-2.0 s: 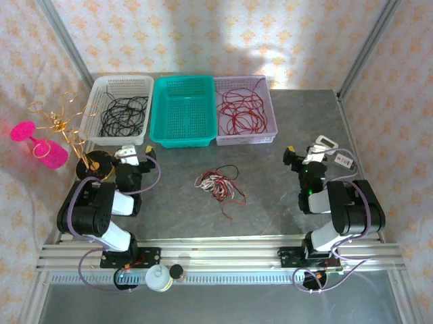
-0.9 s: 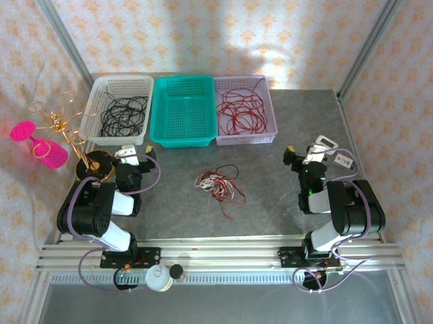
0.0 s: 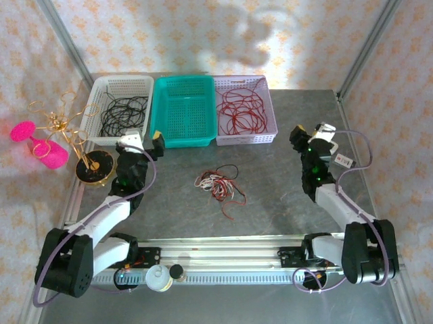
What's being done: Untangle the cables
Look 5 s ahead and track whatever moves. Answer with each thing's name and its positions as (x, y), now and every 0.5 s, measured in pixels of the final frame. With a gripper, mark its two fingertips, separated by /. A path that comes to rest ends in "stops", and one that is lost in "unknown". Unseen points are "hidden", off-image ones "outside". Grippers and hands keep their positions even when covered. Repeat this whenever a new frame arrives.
black cable: (225, 178) (225, 178) (225, 178) (220, 171) (216, 163) (212, 160) (209, 157) (206, 155) stops
red cable: (227, 194) (227, 194) (227, 194) (229, 189) (230, 185) (228, 188) (225, 194) (223, 198) stops
white and red cable bundle: (213, 184) (213, 184) (213, 184) (212, 182) (210, 181) (209, 180) (207, 180) stops
robot's left gripper: (130, 136)/(155, 133) (175, 152)/(193, 157) (181, 150)/(198, 156) (183, 147)/(200, 154) (198, 143)/(210, 158) (208, 148)/(216, 160) (213, 144)/(213, 144) (205, 134)/(205, 134) stops
robot's right gripper: (300, 127)/(314, 133) (242, 160)/(253, 162) (230, 172)/(237, 173) (227, 158)/(227, 158) (219, 147)/(220, 147) (218, 152)/(218, 152) (217, 154)/(220, 150) (229, 167)/(235, 158) (230, 154)/(237, 145) (234, 147)/(244, 136) (232, 154)/(239, 142)

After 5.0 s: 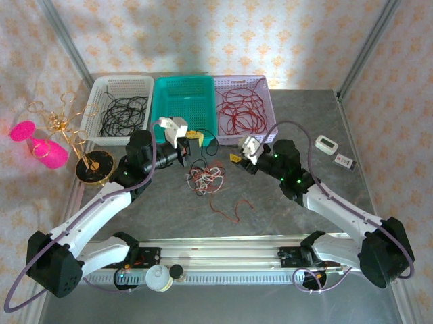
black cable: (206, 154) (206, 152) (192, 135) (193, 138) (193, 141) (195, 136) (198, 128) (199, 122) (194, 107) (194, 91) (174, 71)
white and red cable bundle: (205, 179) (205, 179) (197, 171) (197, 171) (196, 171) (196, 170) (196, 168) (194, 171) (198, 169) stops
robot's left gripper: (202, 135)/(202, 135) (202, 135)/(202, 135) (181, 122)/(181, 122) (179, 126)/(179, 126) (179, 125)/(179, 125) (183, 115)/(183, 115) (186, 110)/(186, 110) (186, 102)/(186, 102) (175, 74)/(175, 74) (179, 50)/(179, 50) outside
robot's right gripper: (232, 154)/(239, 142) (230, 145)/(230, 145) (254, 121)/(255, 121) (272, 101)/(273, 101) (296, 88)/(315, 89) (234, 162)/(242, 153) (196, 165)/(200, 153) (188, 155)/(192, 151) (198, 163)/(201, 161) (198, 162)/(200, 161) (198, 167)/(202, 163)

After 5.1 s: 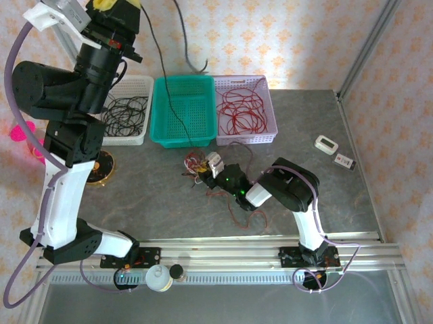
black cable: (170, 67) (175, 70) (179, 73) (168, 67) (136, 49) (115, 42) (119, 44) (124, 61) (124, 88) (126, 98) (128, 101)
robot's left gripper: outside outside outside outside outside outside (94, 7)/(94, 7) (92, 36)/(92, 36) (110, 66)/(110, 66) (113, 82)/(114, 82) (109, 90)/(124, 84)
robot's right gripper: (199, 168)/(203, 164) (199, 165)/(206, 158) (209, 156)/(218, 149) (234, 145)/(247, 141) (263, 142)/(277, 143) (257, 147)/(269, 147) (249, 151)/(261, 150) (247, 153)/(258, 153) stops

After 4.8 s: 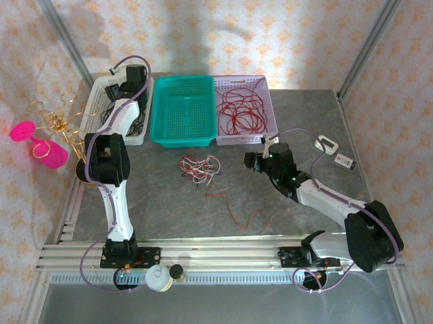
red cable: (229, 205) (229, 205) (229, 205) (229, 205) (229, 205) (229, 205) (229, 205) (229, 202) (228, 190) (227, 178) (226, 168)
robot's left gripper: (109, 90)/(124, 84) (109, 86)/(125, 79) (108, 82)/(125, 75) (158, 140)/(173, 137) (172, 155)/(187, 154) (172, 154)/(187, 153) (173, 154)/(188, 154) (173, 154)/(188, 154) (174, 153)/(188, 152) (201, 152)/(213, 159) (229, 160)/(236, 175)
robot's right gripper: (247, 154)/(259, 153) (247, 154)/(259, 153) (246, 156)/(257, 157) (250, 171)/(260, 172) (259, 209)/(270, 211) (261, 211)/(270, 213) (261, 217)/(270, 218) (262, 220)/(269, 220) (263, 209)/(264, 209) (255, 171)/(256, 171) (253, 160)/(254, 160)

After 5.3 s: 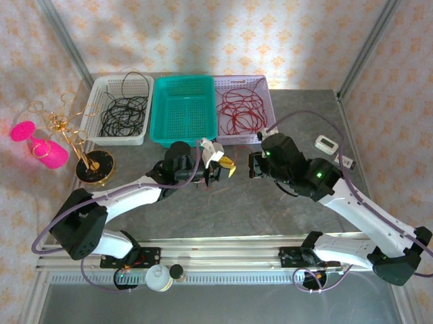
red cable: (225, 164) (221, 157) (216, 153) (216, 150) (214, 144) (211, 138) (207, 132) (206, 130) (206, 127) (204, 120) (201, 104)
robot's left gripper: (233, 164)/(235, 167) (228, 155)/(228, 155) (216, 147)/(216, 147) (216, 148)/(216, 148) (211, 150)/(211, 150) (206, 139)/(206, 139) (209, 129)/(209, 129) (209, 127)/(209, 127) (208, 125)/(208, 125) (202, 114)/(202, 114) (202, 96)/(202, 96)
robot's right gripper: (251, 157)/(252, 157) (258, 140)/(259, 140) (259, 132)/(259, 132) (256, 122)/(255, 122) (281, 116)/(285, 102) (266, 123)/(287, 113) (222, 166)/(230, 148) (201, 178)/(205, 159) (201, 179)/(203, 169) (204, 167)/(204, 166) (206, 156)/(208, 154)

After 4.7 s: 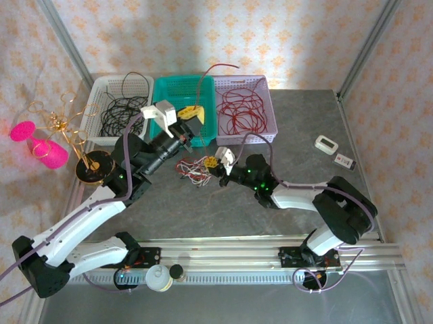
red cable: (203, 116) (199, 97) (202, 81) (197, 77) (192, 74) (191, 74) (192, 75) (194, 76) (202, 77) (207, 75) (208, 74)
robot's left gripper: (201, 107)/(201, 107) (196, 84)/(196, 84) (198, 65)/(198, 65) (184, 43)/(184, 43) (185, 42)/(185, 42) (187, 44)/(187, 44) (189, 45)/(189, 45) (191, 45)/(191, 45) (201, 48)/(201, 48) (205, 46)/(205, 46) (206, 42)/(206, 42)
robot's right gripper: (205, 162)/(205, 162) (208, 154)/(212, 151) (201, 150)/(209, 144) (203, 146)/(207, 144) (209, 166)/(217, 159) (214, 163)/(221, 152) (199, 171)/(200, 157) (203, 169)/(205, 158) (225, 161)/(234, 144) (212, 157)/(214, 147) (215, 150)/(216, 149)

